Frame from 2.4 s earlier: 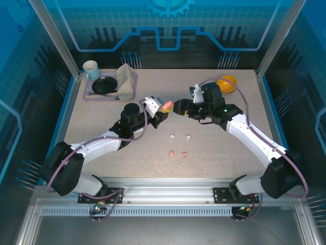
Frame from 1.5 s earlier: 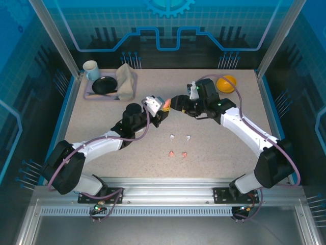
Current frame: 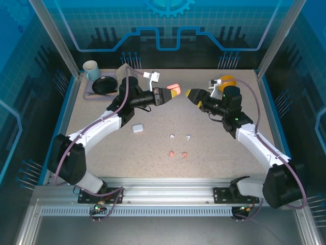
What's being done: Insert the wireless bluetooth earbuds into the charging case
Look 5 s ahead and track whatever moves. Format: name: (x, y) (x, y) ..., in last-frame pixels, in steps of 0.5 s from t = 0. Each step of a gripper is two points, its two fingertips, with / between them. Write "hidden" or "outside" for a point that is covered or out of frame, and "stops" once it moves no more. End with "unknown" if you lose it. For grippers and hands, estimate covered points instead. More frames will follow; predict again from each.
pink charging case: (174, 89) (175, 91) (176, 92) (176, 91) (177, 91) (177, 91) (176, 92) (171, 98) (168, 101) (169, 100) (171, 101)
robot's left gripper: (174, 93)/(175, 93) (176, 95)/(177, 94) (177, 95)/(178, 95) (178, 94)/(179, 93) (178, 94)/(179, 92) (178, 96)/(179, 94) (178, 95)/(179, 94) (168, 101)/(170, 102) (167, 103)/(170, 106) (169, 103)/(172, 105) (168, 101)/(171, 103)
robot's right gripper: (187, 93)/(191, 98) (179, 84)/(182, 90) (177, 83)/(179, 87) (176, 83)/(177, 86) (176, 83)/(177, 85) (177, 83)/(177, 85) (177, 82)/(178, 85) (191, 78)/(197, 87) (176, 99)/(186, 106) (173, 103)/(184, 109) (171, 100)/(182, 106)

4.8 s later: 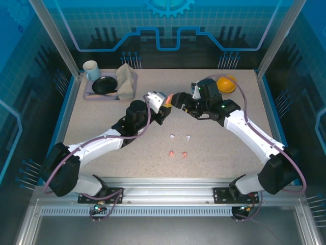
pink charging case: (169, 100) (173, 104) (170, 105) (154, 107) (144, 106) stops
robot's left gripper: (168, 102)/(171, 105) (171, 106)/(174, 109) (168, 109)/(171, 112) (152, 111)/(156, 113) (142, 110)/(145, 112) stops
robot's right gripper: (172, 102)/(183, 109) (168, 93)/(179, 100) (184, 90)/(195, 98) (180, 125)/(193, 131) (163, 145)/(174, 151) (167, 150)/(176, 157) (168, 150)/(176, 157) (168, 151)/(176, 157) (168, 151)/(174, 156) stops

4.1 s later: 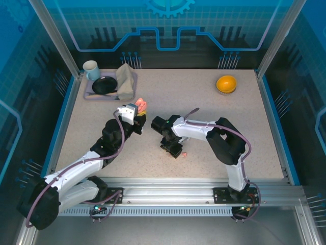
pink charging case: (141, 105) (141, 106) (141, 106) (143, 107) (148, 106) (158, 99) (164, 93) (159, 94) (158, 98) stops
pink earbud: (171, 154) (171, 153) (172, 152) (172, 151) hidden hidden (186, 119) (200, 117) (200, 117) (201, 118) (205, 127)
robot's left gripper: (141, 110)/(144, 111) (141, 110)/(144, 111) (141, 111)/(145, 112) (141, 111)/(145, 113) (147, 111)/(150, 113) (159, 104)/(162, 106) (164, 97)/(167, 100) (158, 99)/(161, 101) (156, 103)/(160, 105) stops
robot's right gripper: (168, 151)/(174, 156) (168, 151)/(173, 155) (169, 151)/(174, 154) (174, 145)/(178, 147) (181, 117)/(186, 119) (176, 91)/(181, 91) (176, 86)/(181, 87) (193, 102)/(205, 109) (193, 105)/(203, 111) (198, 114)/(204, 116) (203, 125)/(207, 127)

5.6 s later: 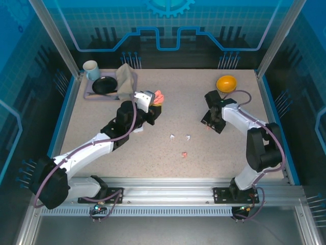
robot's right gripper: (207, 124)/(216, 130) (204, 122)/(213, 127) (199, 125)/(206, 129) (201, 127)/(209, 130) (201, 128)/(209, 131) (201, 129)/(207, 132) (202, 129)/(206, 131) (206, 123)/(210, 124) (212, 125)/(215, 124) (192, 120)/(201, 119) (209, 127)/(219, 129)

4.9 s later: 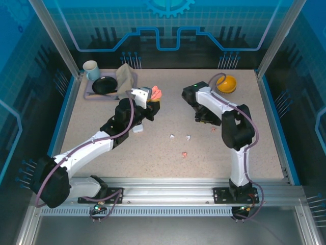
robot's right gripper: (206, 123)/(218, 125) (211, 132)/(219, 136) (211, 127)/(220, 132) (212, 127)/(220, 131) (212, 128)/(218, 133) (210, 128)/(216, 132) (210, 127)/(215, 130) (204, 120)/(209, 124) (204, 120)/(214, 125) (202, 125)/(211, 129) (201, 125)/(210, 130)

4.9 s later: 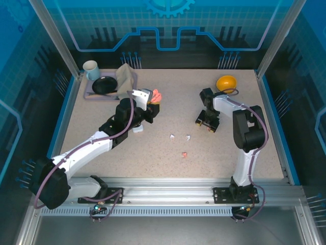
pink charging case: (156, 96) (156, 96) (156, 96) (156, 96) (156, 96) (156, 96) (156, 97) (158, 97) (160, 98) (163, 99) (172, 102)
robot's left gripper: (155, 102)/(159, 104) (155, 102)/(159, 104) (155, 102)/(159, 104) (155, 102)/(159, 104) (156, 102)/(159, 104) (156, 102)/(159, 104) (156, 102)/(159, 104) (156, 102)/(159, 104) (157, 103)/(160, 105) (162, 104)/(165, 106) (171, 104)/(174, 107)
robot's right gripper: (201, 126)/(210, 131) (201, 119)/(212, 124) (202, 124)/(212, 126) (203, 127)/(212, 130) (203, 127)/(211, 130) (204, 128)/(209, 129) (205, 128)/(209, 129) (206, 128)/(209, 129) (206, 118)/(209, 119) (201, 99)/(205, 100) (189, 90)/(193, 90)

